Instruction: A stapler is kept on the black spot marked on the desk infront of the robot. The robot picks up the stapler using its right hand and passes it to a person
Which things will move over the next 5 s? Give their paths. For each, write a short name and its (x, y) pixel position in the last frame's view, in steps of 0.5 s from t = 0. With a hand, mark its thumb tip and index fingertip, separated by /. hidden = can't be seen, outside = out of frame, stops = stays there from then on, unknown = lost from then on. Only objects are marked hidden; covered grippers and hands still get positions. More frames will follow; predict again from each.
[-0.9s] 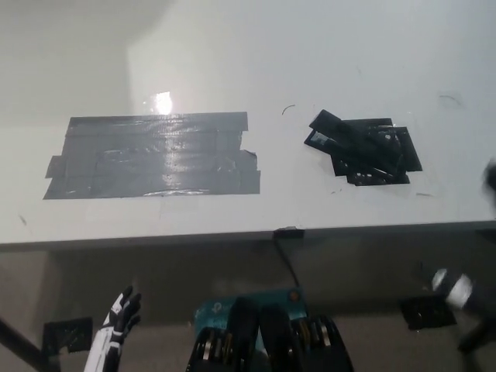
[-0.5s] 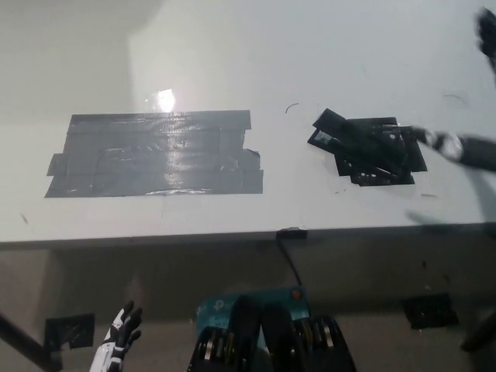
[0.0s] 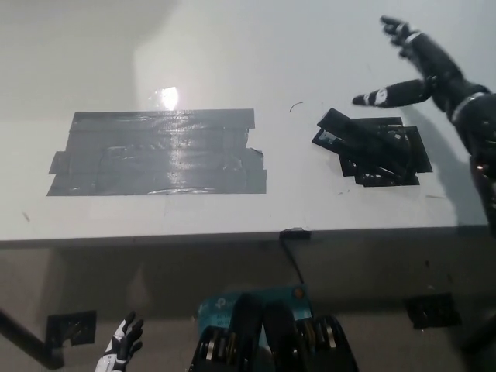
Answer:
black stapler: (360, 144) (360, 144) (360, 144) (360, 144) (358, 149) (359, 145) (357, 130) (347, 139) (341, 131) (335, 114) (305, 60)
left robot hand: (142, 344)/(134, 312) (142, 344)/(135, 313) (143, 345)/(136, 314) (143, 345)/(136, 313) (143, 342)/(136, 311) (144, 339)/(137, 308) (145, 337)/(137, 306) (146, 334)/(139, 303) (148, 331)/(141, 300) stops
right robot hand: (353, 101)/(381, 19) (342, 153)/(357, 86) (342, 166)/(351, 98) (342, 173)/(343, 106) (341, 174)/(338, 117) (345, 165)/(346, 116) (347, 136)/(359, 91) (332, 126)/(346, 90) (329, 107)/(347, 81) (329, 85)/(349, 68) (313, 36)/(331, 25)
human hand: outside outside outside outside outside outside outside outside (307, 10)/(290, 52) (330, 32)/(312, 79) (337, 48)/(324, 98)

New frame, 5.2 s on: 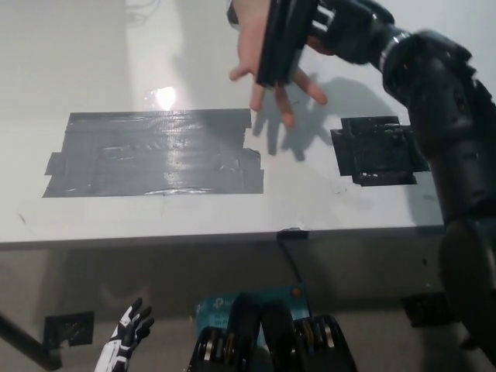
black stapler: (288, 28) (246, 2) (239, 3) (236, 2) (226, 6) hidden hidden hidden hidden hidden hidden
left robot hand: (149, 331)/(141, 298) (150, 332)/(140, 298) (154, 303)/(142, 269) (155, 311)/(141, 274) (157, 312)/(141, 274) (158, 309)/(143, 271) (160, 309)/(144, 270) (161, 315)/(144, 275) (159, 343)/(143, 302) (160, 360)/(143, 318) (162, 362)/(145, 318)
right robot hand: (302, 9)/(319, 0) outside outside outside (261, 25)/(289, 0) (303, 62)/(325, 13) (359, 156)/(380, 94) (386, 287)/(405, 209) (387, 363)/(390, 294) (392, 370)/(384, 315) (393, 370)/(384, 313)
human hand: (333, 52)/(325, 102) (322, 31)/(300, 67) (269, 22)/(260, 50) (259, 7)/(251, 29) (245, 17)/(228, 35) outside outside outside outside outside outside

